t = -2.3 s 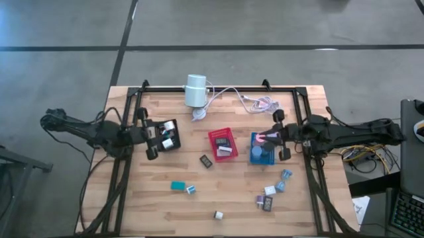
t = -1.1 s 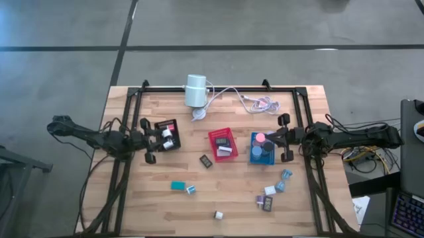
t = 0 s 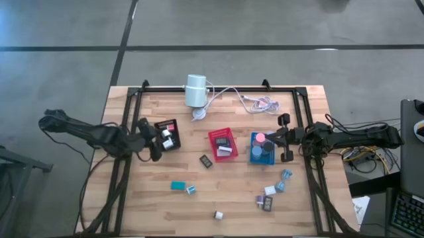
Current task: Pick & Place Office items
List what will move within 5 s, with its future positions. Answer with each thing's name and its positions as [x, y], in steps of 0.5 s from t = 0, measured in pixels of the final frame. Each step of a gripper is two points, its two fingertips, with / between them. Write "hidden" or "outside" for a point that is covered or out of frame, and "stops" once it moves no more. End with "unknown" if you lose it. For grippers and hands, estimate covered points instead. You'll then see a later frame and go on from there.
small white cube stamp: [166, 134] [166, 134] [166, 134] [167, 134] [168, 135] [169, 136] [171, 138] [173, 140] stops

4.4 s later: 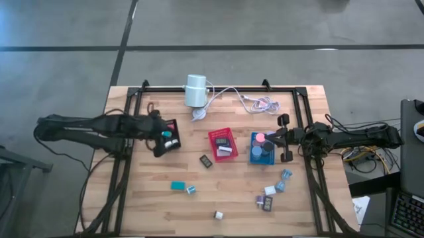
robot's left gripper: [174, 130]/[176, 138] [167, 129]/[167, 129] [167, 135]/[167, 135] [165, 137]/[165, 137] [167, 138]/[167, 138] [167, 138]/[167, 138] stops
robot's right gripper: [264, 137]/[264, 137] [264, 137]/[264, 137] [264, 137]/[264, 137] [264, 136]/[264, 136] [264, 137]/[264, 137] [266, 134]/[266, 134] [266, 136]/[266, 136] [277, 164]/[277, 164] [288, 177]/[288, 177] [290, 192]/[290, 192] [287, 184]/[287, 184]

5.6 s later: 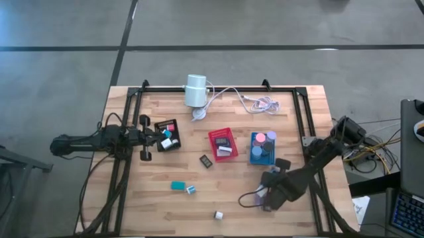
blue hourglass: [272, 178] hidden hidden hidden hidden hidden hidden [261, 155] [270, 137] [264, 137] [252, 140]
robot's left gripper: [165, 135]/[165, 135] [166, 135]/[166, 136] [167, 136]/[167, 137] [167, 137]/[167, 137] [167, 136]/[167, 137] [167, 136]/[167, 137] [167, 136]/[167, 137] [166, 136]/[166, 136] [164, 125]/[164, 125] [165, 126]/[165, 126] [190, 129]/[190, 131]
robot's right gripper: [271, 179]/[271, 179] [266, 184]/[266, 183] [273, 188]/[267, 179] [269, 186]/[263, 177] [268, 186]/[263, 178] [266, 185]/[263, 179] [247, 178]/[246, 170] [262, 158]/[260, 149] [268, 140]/[267, 132] [262, 139]/[262, 132] [250, 143]/[249, 135]

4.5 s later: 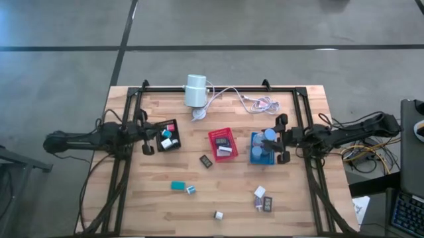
blue hourglass: [264, 137] [252, 140] [239, 140] [226, 141] [214, 141] [210, 140] [210, 140] [209, 141] [208, 142] stops
robot's left gripper: [165, 126]/[165, 126] [190, 129]/[190, 131] [206, 135]/[205, 149] [213, 133]/[212, 152] [215, 132]/[215, 150] [215, 136]/[215, 147] [215, 138]/[215, 145] [213, 140]/[212, 147] [210, 142]/[210, 149] stops
robot's right gripper: [262, 139]/[262, 132] [250, 143]/[249, 135] [227, 144]/[226, 135] [214, 143]/[214, 135] [210, 145]/[210, 137] [206, 145]/[206, 137] [206, 146]/[206, 137] [213, 148]/[212, 135] [217, 150]/[214, 135] [210, 151]/[206, 137] [211, 149]/[207, 139]

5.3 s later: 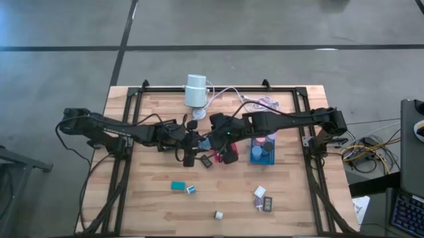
blue hourglass: [207, 143] [224, 145] [242, 147] [258, 149] [265, 152] [269, 156] [268, 157] [268, 158] hidden hidden hidden
robot's left gripper: [209, 143]/[209, 150] [209, 137]/[208, 153] [186, 135]/[185, 148] [173, 141]/[173, 142] stops
robot's right gripper: [211, 149]/[208, 140] [216, 149]/[213, 140] [232, 148]/[230, 139] [260, 147]/[258, 138] [269, 156]/[270, 147] [269, 157]/[272, 149] [268, 160]/[271, 152] [268, 161]/[270, 153] [267, 162]/[269, 154] [265, 164]/[267, 156] [265, 165]/[268, 154]

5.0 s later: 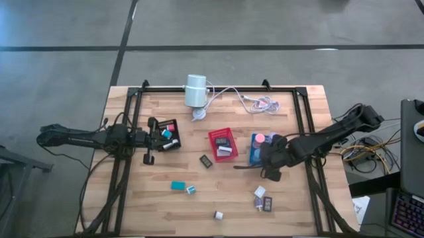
robot's left gripper: [172, 142]/[172, 142] [172, 142]/[172, 142] [172, 143]/[172, 143] [173, 141]/[173, 142] [173, 140]/[173, 140] [173, 140]/[173, 140] [185, 139]/[185, 140] [203, 152]/[201, 158] [209, 154]/[201, 165] [209, 156]/[201, 166] [206, 159]/[201, 165]
robot's right gripper: [265, 165]/[268, 154] [267, 160]/[268, 149] [265, 148]/[264, 146] [266, 149]/[266, 149] [273, 140]/[273, 140] [274, 147]/[274, 147] stops

